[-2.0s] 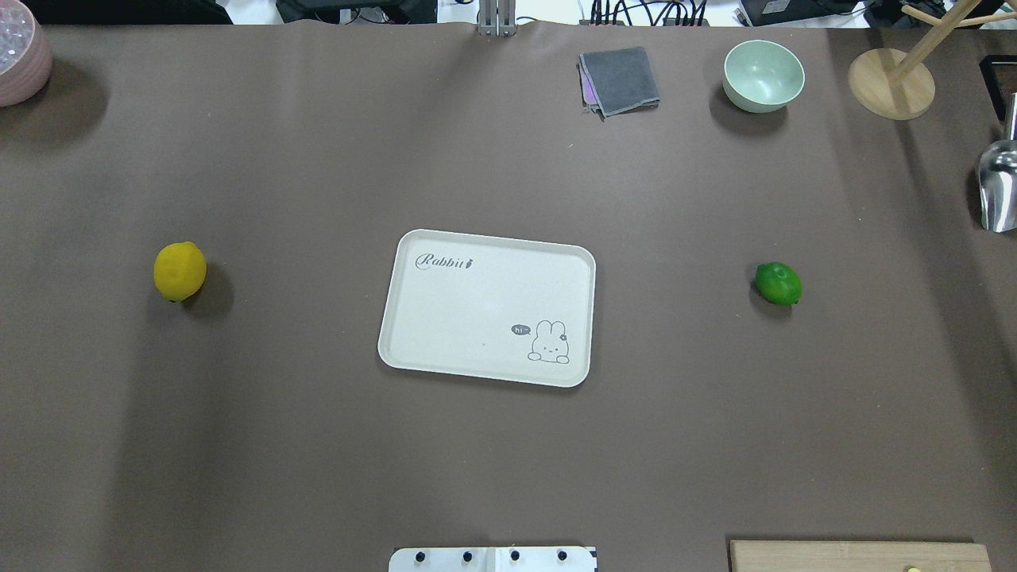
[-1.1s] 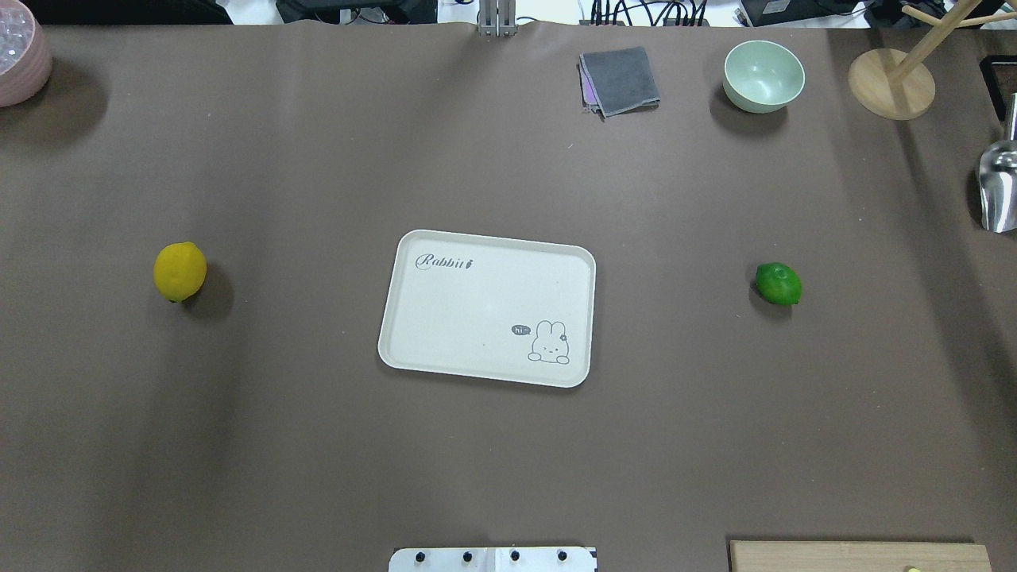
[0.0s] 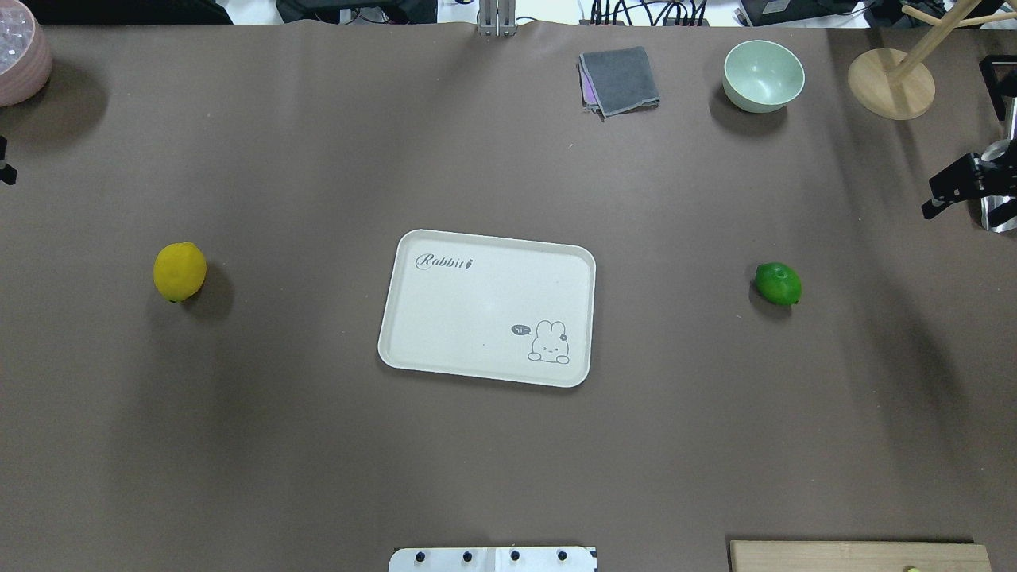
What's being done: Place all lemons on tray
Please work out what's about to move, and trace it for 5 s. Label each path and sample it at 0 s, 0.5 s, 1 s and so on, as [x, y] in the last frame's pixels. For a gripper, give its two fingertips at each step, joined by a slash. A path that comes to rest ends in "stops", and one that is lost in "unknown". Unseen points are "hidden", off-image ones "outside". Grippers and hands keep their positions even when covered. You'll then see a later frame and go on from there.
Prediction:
yellow lemon: [180, 272] [180, 272] [180, 272] [180, 272] [181, 272] [187, 278] [191, 283] [181, 275] [159, 256] [137, 238] [152, 178]
green lemon: [777, 284] [777, 284] [777, 284] [777, 284] [777, 284] [778, 285] [778, 290] [750, 279] [690, 246] [629, 213] [573, 235]
robot's left gripper: outside/[14, 182] [99, 210]/[160, 194] [125, 222]/[182, 208] [131, 233]/[184, 223] [154, 246]/[205, 236] [167, 263]/[216, 257] [175, 270]/[218, 267] [181, 273]/[216, 271] [162, 266]/[197, 264] [128, 229]/[167, 229] [140, 167]/[183, 167]
robot's right gripper: [926, 215]/[988, 222] [849, 245]/[906, 247] [795, 259]/[852, 261] [769, 248]/[826, 249] [753, 258]/[809, 257] [751, 273]/[802, 272] [753, 287]/[789, 287] [751, 280]/[787, 282] [684, 234]/[719, 237] [608, 211]/[642, 211] [548, 233]/[581, 228]

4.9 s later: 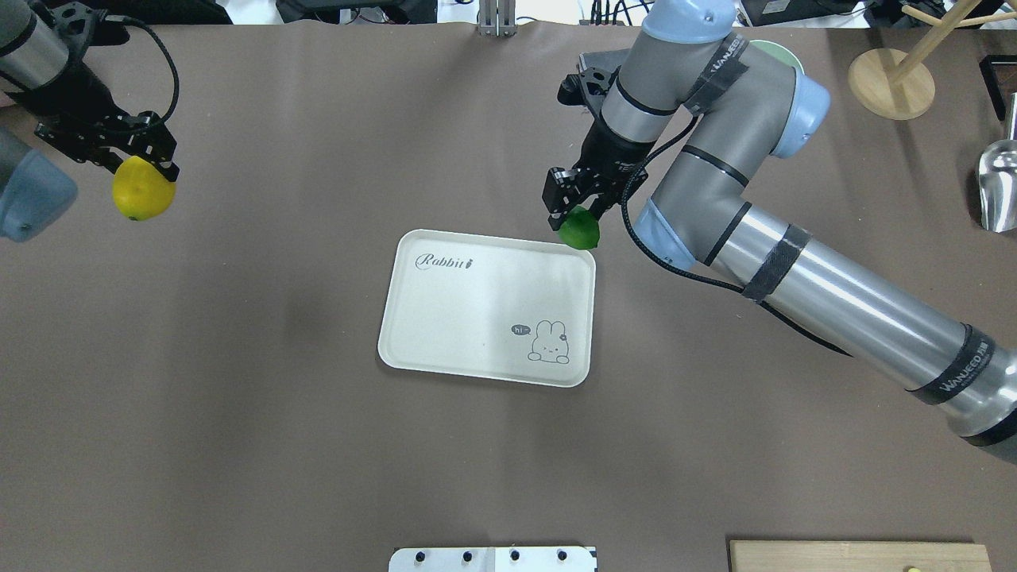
yellow lemon: [143, 188] [191, 141] [240, 132] [324, 165] [413, 200] [465, 247] [480, 296] [481, 306] stops
green lemon: [578, 229] [554, 258] [553, 267] stops
robot's left gripper: [132, 178]/[175, 178] [175, 132]/[221, 130] [220, 126]/[269, 118] [302, 160]/[350, 153] [396, 193]/[442, 186] [448, 240]/[490, 234] [458, 283]/[499, 277] [460, 295]/[501, 290] [450, 290]/[509, 283] [384, 237]/[443, 229] [216, 185]/[276, 182]
robot's right gripper: [556, 227]/[589, 222] [533, 259]/[565, 251] [547, 256]/[591, 245] [588, 217]/[635, 210] [679, 193]/[724, 190] [777, 223]/[822, 219] [888, 204]/[941, 203] [1004, 196]/outside outside outside outside

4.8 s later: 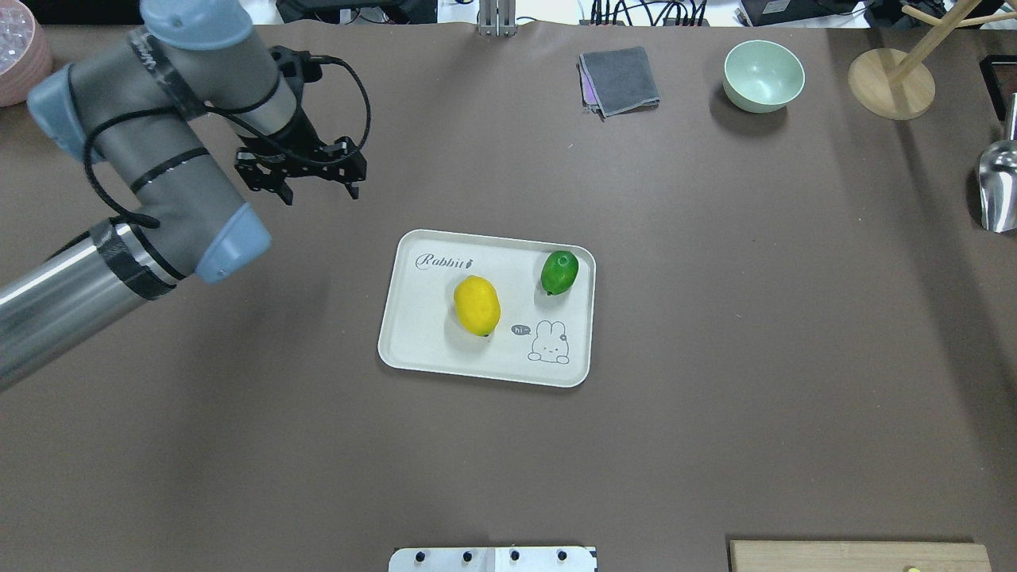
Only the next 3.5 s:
robot's left gripper: [293, 201]/[353, 196] [126, 177]/[188, 173] outside/[53, 213] outside outside outside outside outside

